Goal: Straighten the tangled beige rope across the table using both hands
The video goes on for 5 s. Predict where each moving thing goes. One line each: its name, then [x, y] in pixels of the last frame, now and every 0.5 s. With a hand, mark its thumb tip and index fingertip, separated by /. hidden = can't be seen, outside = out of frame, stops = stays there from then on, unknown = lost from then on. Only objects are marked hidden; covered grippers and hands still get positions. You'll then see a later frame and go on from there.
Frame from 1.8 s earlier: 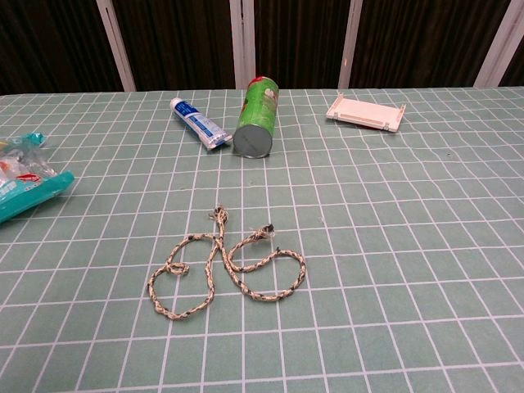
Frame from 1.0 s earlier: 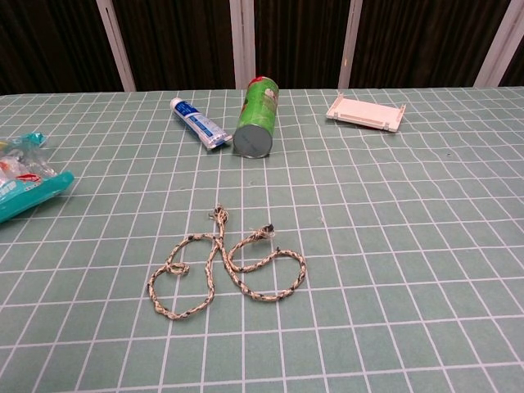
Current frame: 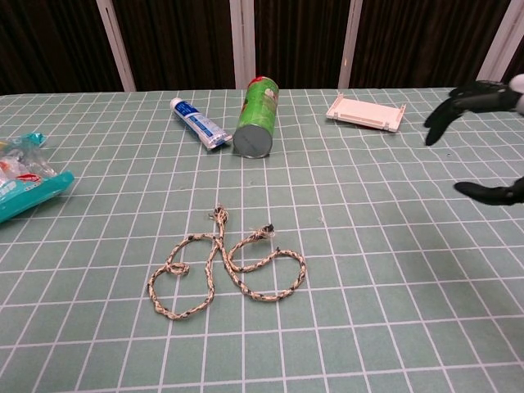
right robot hand: [456, 187]/[428, 143] [373, 208]/[354, 172] [314, 221]/[301, 192] [287, 237]/[278, 212] [261, 255]/[255, 232] [244, 253]/[240, 232] [243, 254]/[242, 238] [241, 257]/[241, 244] [236, 258]/[237, 245] [234, 258]/[236, 244] [235, 258]/[240, 248]

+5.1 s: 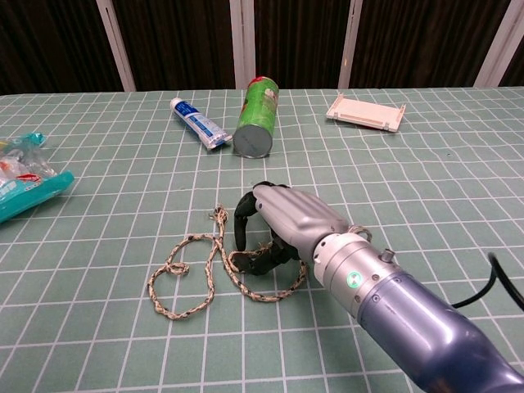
beige braided rope: [225, 268] [230, 262] [237, 255] [246, 247] [249, 244] [252, 242] [253, 242] [254, 241] [255, 239] [255, 222] [273, 160]
left robot hand: outside outside [57, 167]/[81, 136] [166, 201]/[182, 177] [205, 219]/[218, 201] [222, 227]/[231, 213] [223, 224]/[227, 215] [223, 223]/[225, 217] [219, 219]/[221, 214] [187, 184]/[190, 179] [93, 118]/[95, 112]
right robot hand: [235, 258]/[241, 249] [262, 223]/[267, 215] [296, 191]/[301, 184] [333, 172]/[338, 166] [347, 166]/[351, 160] [356, 163]/[360, 157] [359, 162]/[365, 156] [362, 163]/[367, 157] [364, 163]/[369, 157] [381, 143]/[386, 138] [467, 100]/[472, 94]

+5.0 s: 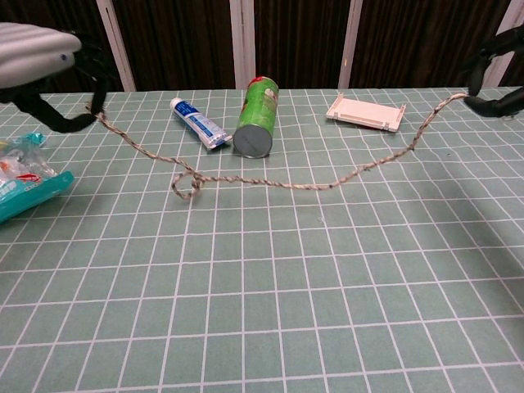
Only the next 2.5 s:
beige braided rope: [273, 160] [265, 148] [264, 133] [268, 157] [276, 182] [295, 205]
left robot hand: [93, 118]/[95, 112] outside outside outside [0, 183]/[2, 174] [23, 195]/[25, 189]

